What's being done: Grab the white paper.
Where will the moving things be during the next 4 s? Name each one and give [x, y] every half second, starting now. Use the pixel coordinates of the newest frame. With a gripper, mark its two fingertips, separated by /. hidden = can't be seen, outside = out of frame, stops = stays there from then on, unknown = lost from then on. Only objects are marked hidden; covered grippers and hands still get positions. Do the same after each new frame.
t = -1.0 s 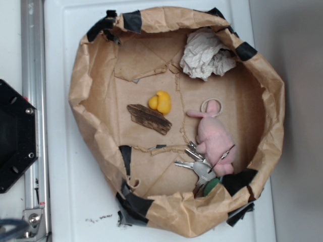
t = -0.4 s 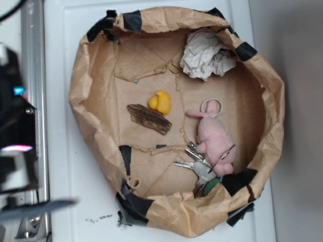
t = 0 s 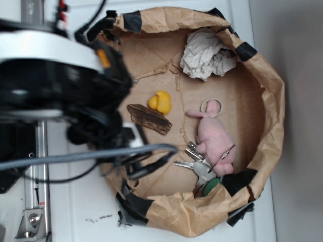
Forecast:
crumpled white paper: [206, 53] [206, 53] [206, 53] [206, 53] [206, 53] [206, 53] [206, 52] [204, 50] [191, 59]
robot's right gripper: [116, 93]/[137, 151] [169, 92]/[196, 134] [185, 65]/[214, 101] [187, 62]/[216, 98] [184, 66]/[213, 101] [181, 67]/[209, 102] [196, 56]/[221, 85] [197, 64]/[212, 84] [168, 93]/[176, 117]

